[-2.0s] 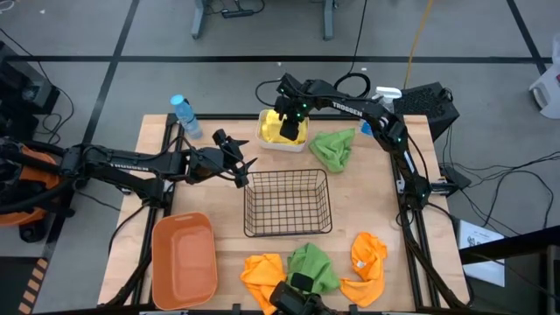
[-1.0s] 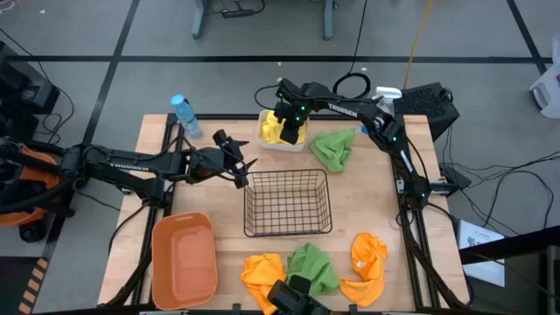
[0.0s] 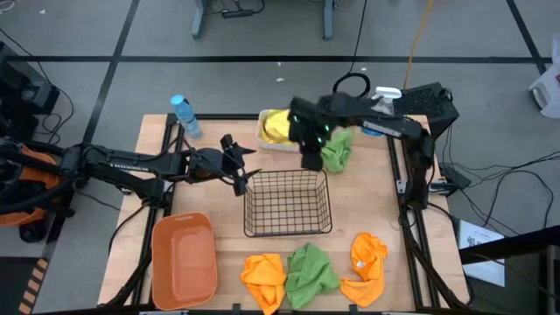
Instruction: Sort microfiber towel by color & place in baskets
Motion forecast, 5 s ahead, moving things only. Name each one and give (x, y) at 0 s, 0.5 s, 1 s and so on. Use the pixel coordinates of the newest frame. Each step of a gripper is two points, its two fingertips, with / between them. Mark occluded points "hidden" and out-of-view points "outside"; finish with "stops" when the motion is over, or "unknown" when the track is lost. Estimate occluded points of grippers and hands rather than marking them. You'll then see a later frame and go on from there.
orange microfiber towel: (264, 280) (264, 280) (264, 280) (264, 280) (264, 280) (264, 280) (267, 279) (272, 274) (275, 261) (274, 240) (277, 234)
robot's left gripper: (256, 152)/(261, 170) (260, 169)/(263, 188) (251, 229)/(247, 248) (252, 259)/(249, 280) (269, 277)/(265, 299) (272, 273)/(270, 293) (273, 269)/(272, 287) (274, 273)/(274, 275) (276, 263)/(276, 265) (276, 242)/(276, 244) (278, 237)/(278, 239)
robot's right gripper: (305, 155)/(305, 153) (330, 190)/(330, 187) (334, 202)/(334, 200) (331, 204)/(332, 202) (333, 209)/(333, 207) (334, 210)/(334, 208) (334, 212)/(334, 210) (333, 222)/(333, 219) (334, 234)/(334, 232) (318, 255)/(317, 252) (303, 243)/(303, 240)

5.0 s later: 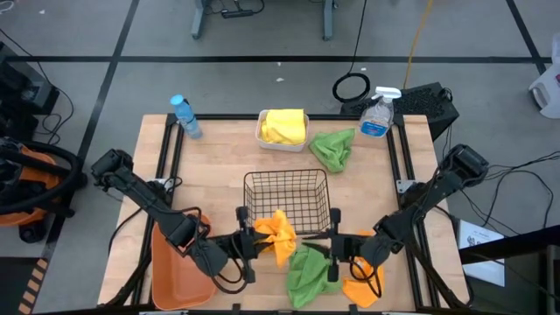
orange microfiber towel: (277, 234) (279, 223) (284, 207) (284, 205) (284, 202) (282, 201) (280, 203) (280, 207) stops
robot's left gripper: (278, 237)/(278, 239) (280, 225)/(281, 227) (286, 209)/(286, 211) (285, 200)/(285, 202) (285, 198)/(285, 200) (285, 199)/(285, 202) (281, 192)/(284, 205) (281, 199)/(282, 214) (286, 211)/(286, 227) (287, 216)/(287, 232) (289, 216)/(289, 232)
robot's right gripper: (303, 243)/(303, 240) (293, 232)/(293, 223) (289, 218)/(291, 201) (289, 210)/(291, 193) (311, 212)/(313, 195) (334, 233)/(336, 216) (351, 249)/(354, 234) (365, 265)/(367, 251) (372, 273)/(373, 257) (375, 280)/(372, 263) (384, 289)/(377, 266)

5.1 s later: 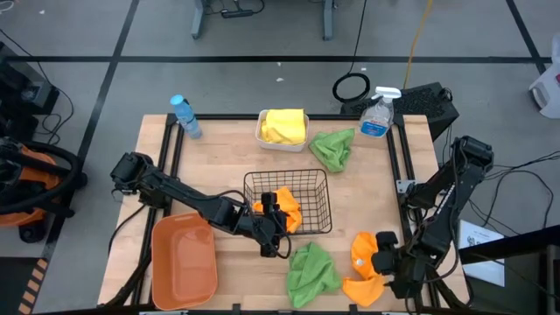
orange microfiber towel with white tag: (367, 271) (366, 270) (364, 269) (361, 274) (351, 273) (332, 253) (320, 245) (311, 241) (301, 235) (295, 232) (289, 233)
robot's left gripper: (290, 216)/(289, 232) (289, 216)/(289, 232) (289, 216)/(288, 232) (290, 220)/(290, 237) (296, 226)/(295, 243) (298, 236)/(297, 254) (275, 190)/(279, 205) (291, 190)/(292, 207) (291, 213)/(289, 230) (290, 214)/(289, 228) (288, 221)/(288, 223)
robot's right gripper: (385, 286)/(378, 261) (384, 277)/(375, 254) (379, 270)/(373, 257) (377, 268)/(376, 267) (357, 260)/(357, 259) (337, 237)/(338, 236) (326, 233)/(326, 233) (321, 229)/(321, 228) (305, 220)/(306, 219) (297, 217)/(297, 214) (292, 224)/(293, 212)

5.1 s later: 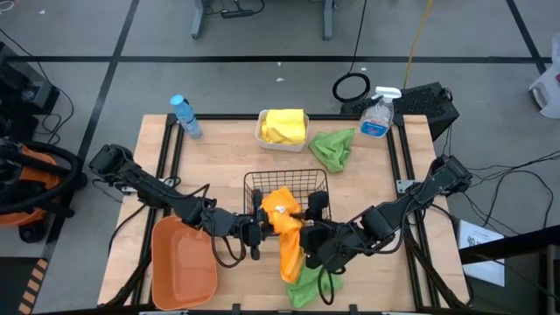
orange microfiber towel with white tag: (288, 233) (293, 227) (296, 221) (290, 212) stops
robot's left gripper: (288, 221)/(288, 224) (282, 217)/(282, 222) (265, 205)/(266, 225) (260, 199)/(263, 219) (259, 199)/(262, 219) (259, 199)/(262, 219) (259, 200)/(262, 220) (270, 221)/(268, 242) (278, 247)/(273, 268) (279, 260)/(273, 279) (279, 259)/(273, 279)
robot's right gripper: (290, 226)/(290, 214) (289, 222)/(289, 220) (305, 201)/(305, 200) (306, 188)/(306, 187) (307, 195)/(307, 192) (302, 204)/(303, 194) (305, 218)/(305, 207) (315, 242)/(315, 229) (329, 277)/(329, 263) (327, 286)/(329, 269) (325, 290)/(326, 275)

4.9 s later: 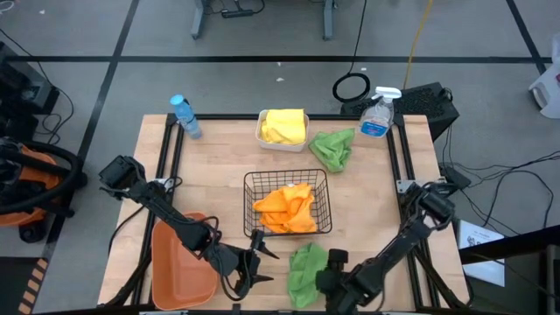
green microfiber towel: (311, 275) (307, 279) (298, 270) (285, 257) (277, 254) (275, 255) (273, 256) (263, 256) (220, 256) (192, 244) (192, 256)
robot's left gripper: (279, 259)/(273, 279) (278, 259)/(272, 279) (280, 260)/(274, 280) (281, 249)/(277, 270) (280, 248)/(277, 269) (283, 248)/(279, 270) (283, 261)/(283, 263) (276, 258)/(275, 260) (230, 258)/(229, 260) (194, 245)/(194, 248) (187, 252)/(187, 266)
robot's right gripper: (325, 288)/(326, 271) (324, 286)/(324, 285) (313, 273)/(313, 272) (299, 259)/(299, 259) (288, 249)/(288, 248) (279, 252)/(279, 252) (279, 257)/(279, 253) (284, 263)/(284, 252) (292, 259)/(292, 248) stops

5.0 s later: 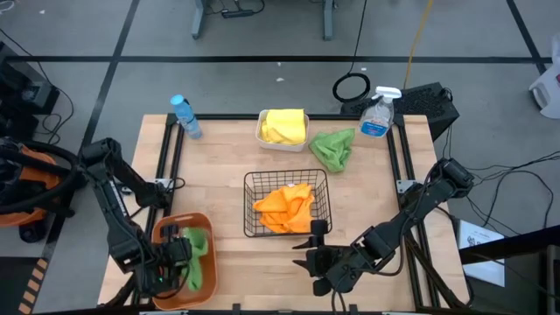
green microfiber towel: (333, 148) (333, 148) (333, 148) (333, 148) (333, 148) (330, 146) (327, 143) (323, 144) (317, 166) (311, 188) (307, 203)
robot's left gripper: (187, 252)/(187, 266) (194, 246)/(192, 264) (220, 212)/(222, 228) (242, 173)/(249, 188) (256, 163)/(262, 178) (264, 170)/(268, 185) (264, 170)/(268, 186) (273, 172)/(277, 189) (293, 187)/(295, 206) (300, 189)/(302, 216) (309, 199)/(307, 225)
robot's right gripper: (294, 260)/(293, 249) (297, 252)/(297, 241) (330, 183)/(333, 175) (336, 167)/(342, 155) (331, 168)/(340, 153) (328, 165)/(333, 156) (330, 154)/(331, 153) (330, 154)/(330, 153) (322, 187)/(322, 187) (314, 213)/(314, 212) (306, 221)/(306, 220)

